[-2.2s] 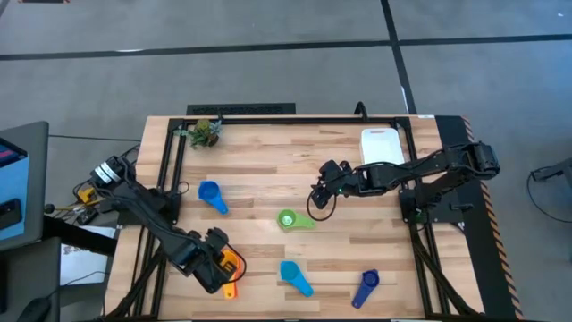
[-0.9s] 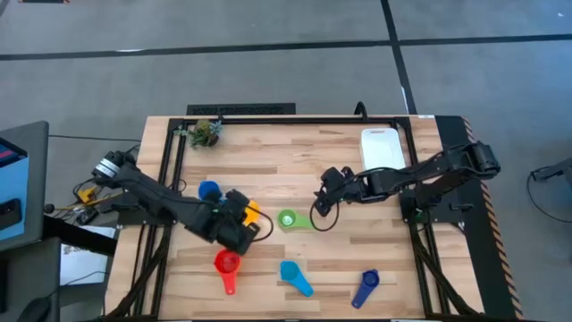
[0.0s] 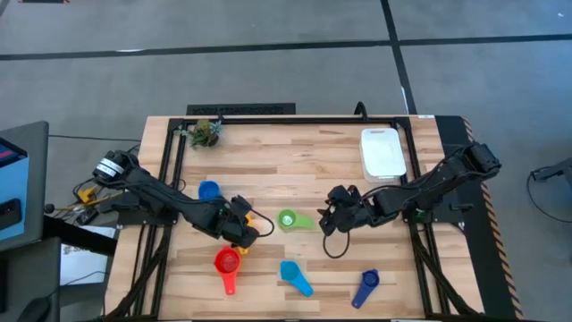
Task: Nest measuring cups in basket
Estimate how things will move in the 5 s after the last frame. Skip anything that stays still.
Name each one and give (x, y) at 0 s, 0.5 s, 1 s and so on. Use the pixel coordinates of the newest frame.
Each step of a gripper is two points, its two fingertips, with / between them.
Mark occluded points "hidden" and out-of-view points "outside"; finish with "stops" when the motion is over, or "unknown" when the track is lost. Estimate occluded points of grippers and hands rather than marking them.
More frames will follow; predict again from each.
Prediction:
blue measuring cup: (212, 196) (212, 196) (212, 196) (212, 196) (212, 196) (212, 196) (213, 196) (220, 197) (228, 207) (229, 231) (227, 260)
robot's left gripper: (247, 218)/(247, 218) (237, 206)/(239, 208) (220, 187)/(225, 191) (202, 183)/(204, 184) (195, 181)/(203, 185) (201, 186)/(207, 190) (207, 185)/(208, 186) (216, 182)/(216, 182) (227, 190)/(227, 190) (235, 217)/(235, 217) (226, 247)/(226, 247)
robot's right gripper: (317, 211)/(325, 202) (320, 221)/(328, 213) (320, 218)/(328, 210) (317, 217)/(325, 209) (317, 216)/(325, 208) (316, 216)/(325, 208) (315, 207)/(323, 199) (314, 200)/(322, 192) (310, 199)/(319, 190) (310, 206)/(318, 198) (311, 213)/(318, 204)

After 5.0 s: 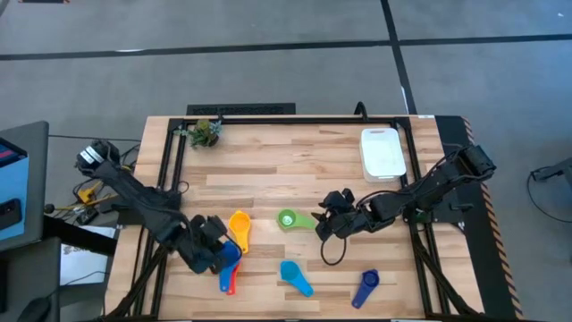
yellow measuring cup: (240, 228) (241, 228) (241, 228) (241, 228) (241, 228) (241, 228) (241, 228) (241, 226) (244, 226) (239, 245) (234, 253)
robot's left gripper: (226, 247)/(226, 247) (224, 250)/(225, 252) (219, 255)/(221, 259) (222, 259)/(222, 259) (243, 213)/(244, 215) (249, 207)/(248, 210) (245, 210)/(245, 213) (244, 210)/(243, 213) (246, 210)/(246, 211) (247, 223)/(247, 223) (235, 246)/(235, 246)
robot's right gripper: (311, 213)/(318, 204) (311, 214)/(318, 205) (311, 214)/(318, 205) (308, 212)/(315, 203) (303, 211)/(310, 200) (308, 201)/(315, 191) stops

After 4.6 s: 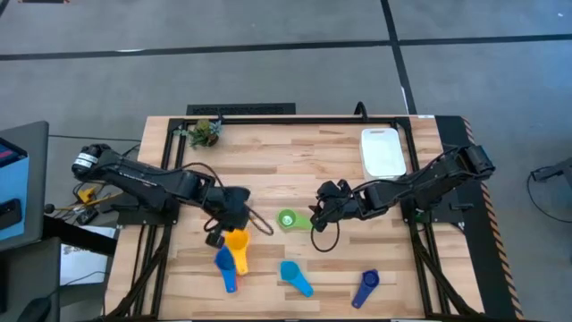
yellow measuring cup: (238, 248) (234, 254) (229, 261) (227, 265) (229, 264) stops
robot's left gripper: (245, 228)/(245, 228) (235, 247)/(235, 247) (233, 250)/(233, 250) (233, 248)/(233, 249) (234, 250)/(234, 250) (235, 248)/(235, 248) (237, 244)/(235, 251) (262, 229)/(261, 239) (287, 212)/(290, 220) (284, 209)/(287, 216) (286, 212)/(286, 213)
robot's right gripper: (309, 207)/(316, 198) (308, 204)/(316, 195) (308, 203)/(316, 194) (309, 207)/(316, 198) (308, 208)/(316, 199) (308, 209)/(316, 200) (308, 209)/(316, 200) (308, 213)/(315, 203) (318, 211)/(326, 200) (322, 208)/(331, 198) (323, 209)/(331, 199)

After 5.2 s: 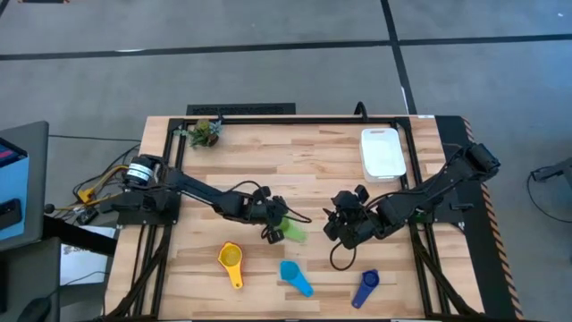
green measuring cup: (288, 228) (258, 250) (231, 269) (232, 268) stops
teal measuring cup: (295, 276) (295, 276) (295, 276) (295, 276) (295, 276) (295, 276) (295, 276) (294, 275) (289, 269) (279, 263) (261, 260)
robot's left gripper: (284, 214)/(284, 216) (262, 233)/(262, 234) (238, 252)/(237, 254) (238, 252)/(236, 254) (238, 251)/(237, 253) (243, 236)/(241, 247) (283, 245)/(282, 254) (299, 259)/(297, 267) (287, 253)/(286, 260) (281, 253)/(281, 254) (260, 244)/(260, 244)
robot's right gripper: (323, 208)/(331, 199) (322, 207)/(331, 197) (321, 201)/(330, 192) (320, 202)/(329, 193) (319, 204)/(328, 194) (319, 204)/(328, 194) (321, 211)/(329, 201) (323, 218)/(331, 207) (324, 221)/(331, 210) (324, 219)/(332, 208) (322, 211)/(330, 201)

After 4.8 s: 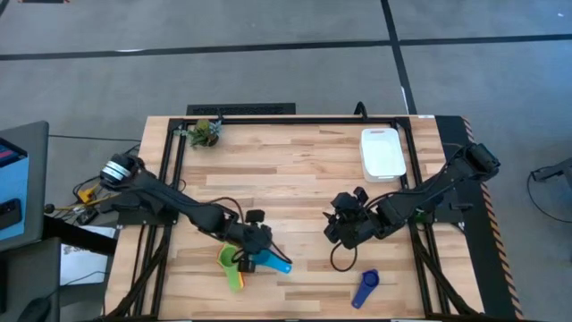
teal measuring cup: (268, 259) (250, 262) (232, 265) (227, 267) (230, 267) stops
dark purple measuring cup: (366, 287) (366, 287) (366, 287) (366, 287) (366, 287) (366, 287) (366, 287) (366, 287) (366, 288) (363, 289) (327, 257)
robot's left gripper: (269, 248)/(269, 248) (242, 244)/(242, 244) (234, 252)/(233, 253) (235, 254)/(233, 256) (238, 255)/(236, 257) (254, 238)/(249, 248) (279, 224)/(278, 233) (288, 229)/(288, 238) (283, 225)/(283, 233) (282, 226)/(283, 235) (277, 226)/(278, 235)
robot's right gripper: (323, 213)/(331, 203) (322, 211)/(330, 201) (319, 212)/(328, 202) (318, 211)/(327, 202) (318, 212)/(327, 202) (318, 212)/(326, 202) (341, 239)/(350, 230) (377, 269)/(389, 264) (372, 275)/(383, 270) (370, 273)/(374, 271) (338, 241)/(338, 241)

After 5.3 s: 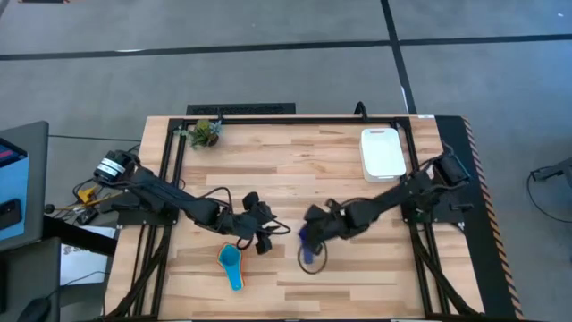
dark purple measuring cup: (307, 241) (292, 232) (284, 230) (282, 229) (262, 239) (237, 253) (231, 262) stops
robot's left gripper: (278, 218)/(281, 226) (283, 209)/(286, 217) (281, 213)/(283, 222) (281, 216)/(281, 216) (269, 220)/(269, 220) (230, 239)/(230, 239) (224, 253)/(224, 253) (223, 255)/(226, 260) (223, 287)/(223, 288) (235, 283)/(235, 284) (237, 283)/(237, 283)
robot's right gripper: (310, 228)/(310, 228) (292, 219)/(292, 219) (286, 219)/(286, 219) (285, 220)/(285, 220) (286, 219)/(287, 212) (288, 210)/(290, 202) (287, 209)/(289, 202) (286, 211)/(289, 203) (266, 251)/(266, 246) (250, 273)/(250, 271) (252, 274)/(252, 272)

